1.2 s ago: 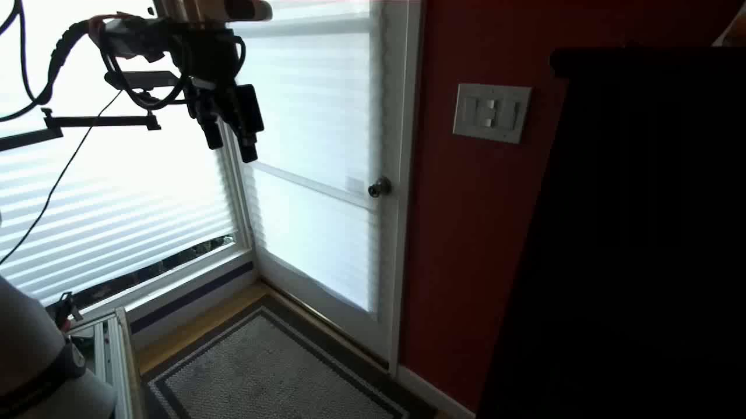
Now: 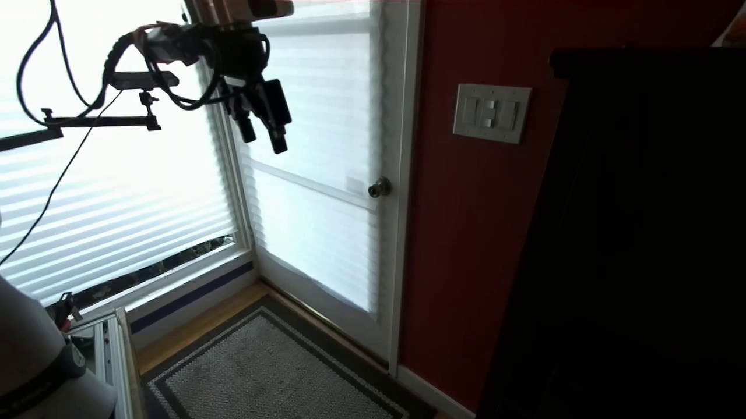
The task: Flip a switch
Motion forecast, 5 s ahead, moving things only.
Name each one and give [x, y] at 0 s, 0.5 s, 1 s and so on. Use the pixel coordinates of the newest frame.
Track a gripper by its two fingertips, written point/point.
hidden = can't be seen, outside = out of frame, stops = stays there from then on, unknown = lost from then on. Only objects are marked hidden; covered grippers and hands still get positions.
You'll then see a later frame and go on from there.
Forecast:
gripper: [282, 152]/[254, 142] [352, 123]/[326, 117] [424, 94]/[394, 92] [468, 100]/[434, 100] [472, 99]/[438, 100] [475, 105]/[444, 106] [483, 108]/[470, 109] [485, 107]/[485, 107] stops

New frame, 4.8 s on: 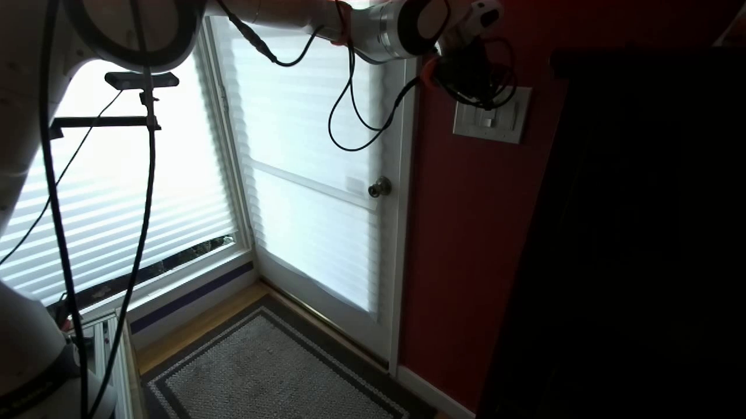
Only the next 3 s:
small white slider switch: [492, 105] [491, 110] [490, 115] stops
gripper: [490, 107]/[490, 107] [494, 108]/[493, 108] [494, 108]/[494, 108] [493, 116]/[493, 116] [464, 96]/[449, 95] [462, 63]/[434, 60] [457, 60]/[424, 58]

